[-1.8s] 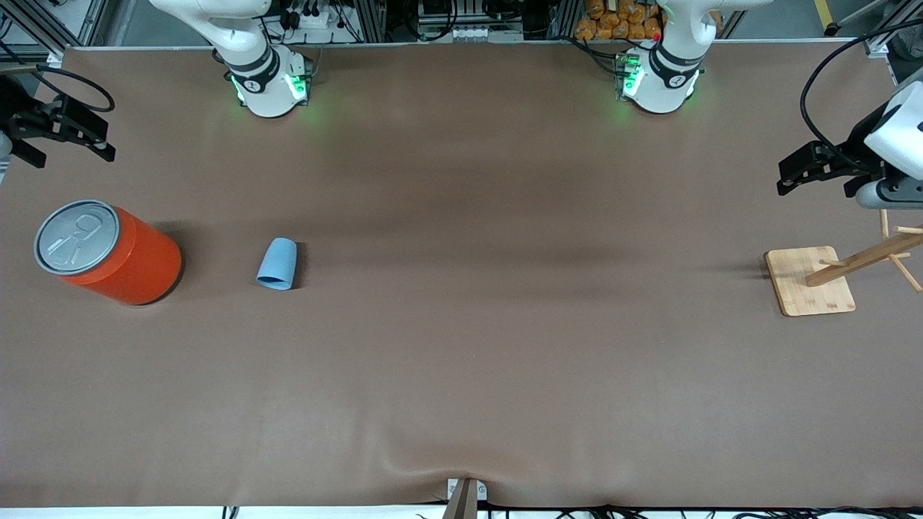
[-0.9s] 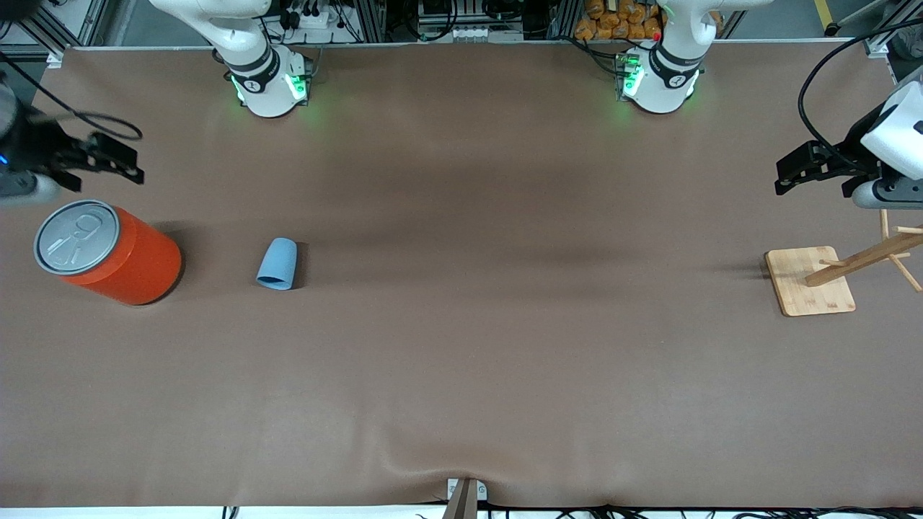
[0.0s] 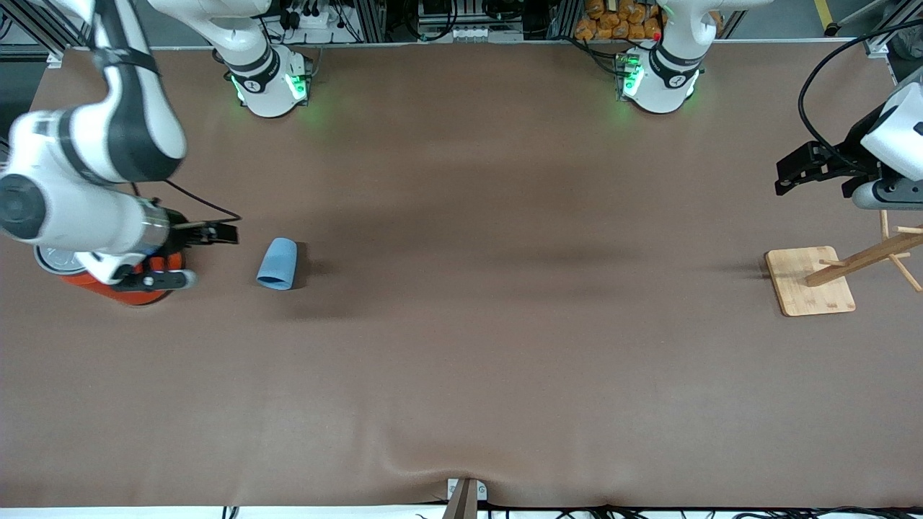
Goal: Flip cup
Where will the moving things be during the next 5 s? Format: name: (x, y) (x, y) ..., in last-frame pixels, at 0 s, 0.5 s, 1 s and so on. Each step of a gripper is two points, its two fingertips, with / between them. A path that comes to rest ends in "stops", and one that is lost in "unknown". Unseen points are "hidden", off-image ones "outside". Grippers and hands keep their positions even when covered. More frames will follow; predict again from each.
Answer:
light blue cup: (278, 264) (278, 264) (278, 264) (279, 264) (280, 261) (335, 267) (415, 285) (465, 286) (479, 272) (488, 264) (489, 263)
robot's right gripper: (191, 243)/(235, 240) (232, 251)/(271, 248) (246, 259)/(284, 257) (261, 270)/(292, 268) (258, 264)/(290, 261) (301, 279)/(335, 267) (410, 301)/(436, 275) (460, 302)/(468, 270) (492, 283)/(494, 255) stops

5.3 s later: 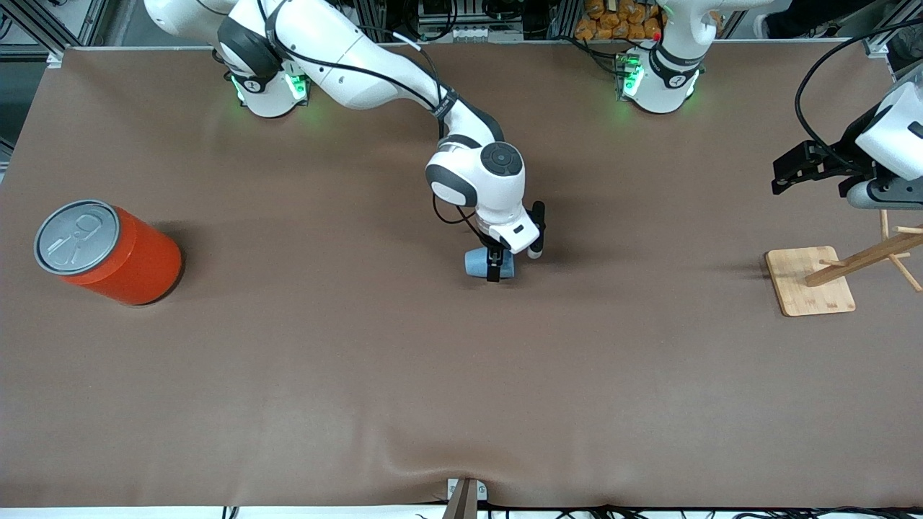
robot's left gripper: (776, 189)/(838, 191) (777, 189)/(838, 191) (783, 190)/(844, 190) (779, 195)/(839, 196) (747, 208)/(800, 210) (716, 220)/(762, 217) (620, 240)/(657, 238) (539, 222)/(572, 222) (522, 241)/(549, 238) (509, 252)/(531, 249) (484, 261)/(505, 257)
robot's right gripper: (493, 280)/(496, 248) (493, 282)/(497, 249) (490, 275)/(494, 242) (483, 260)/(489, 226) (385, 290)/(410, 252) (273, 287)/(318, 253) (171, 299)/(227, 272) (148, 240)/(212, 239) (75, 224)/(130, 231) (78, 181)/(129, 189) (42, 164)/(97, 172)

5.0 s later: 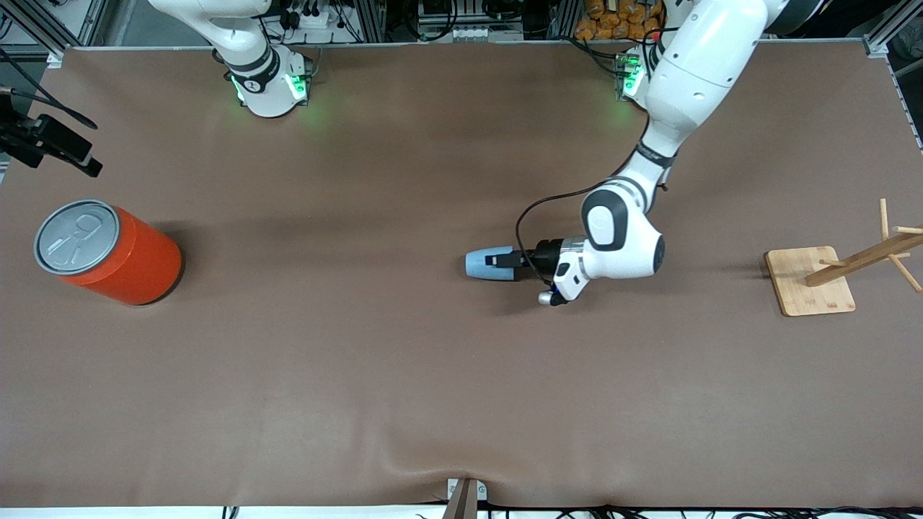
light blue cup: (490, 265) (493, 268) (525, 294) (611, 323) (654, 324) (656, 312) (658, 301) stops
robot's left gripper: (485, 261)/(506, 257) (476, 273)/(484, 272) (507, 296)/(510, 296) (597, 329)/(599, 329) (649, 319)/(651, 319) (644, 304)/(646, 304) (631, 304)/(652, 304) (667, 305)/(710, 304) (775, 270)/(827, 271) (782, 238)/(837, 244) (752, 214)/(810, 222)
robot's right gripper: (42, 163)/(97, 172) (29, 159)/(86, 168) (32, 158)/(88, 167) (25, 163)/(90, 162) stops

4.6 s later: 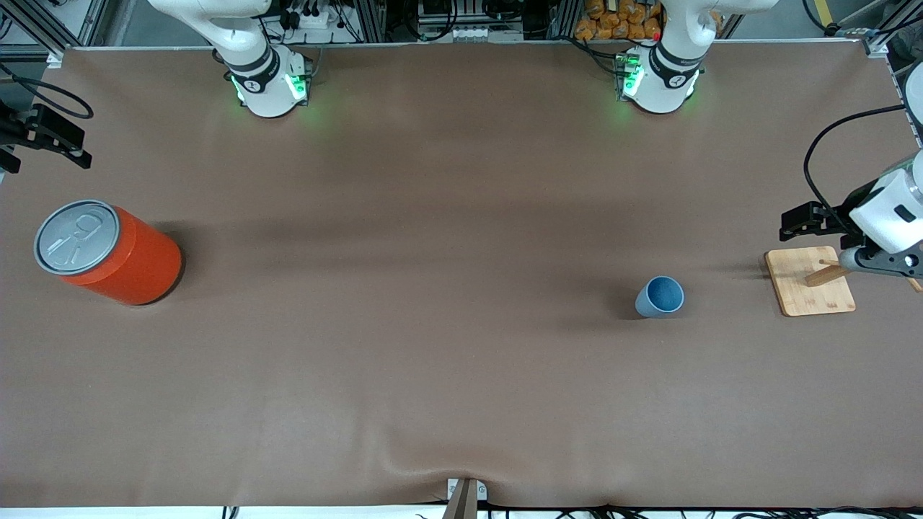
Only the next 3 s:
robot's left gripper: (783, 237)/(838, 243) (757, 203)/(816, 211) (782, 179)/(844, 192) (781, 144)/(845, 154) (779, 140)/(844, 149) (778, 144)/(843, 151) (781, 149)/(845, 153)

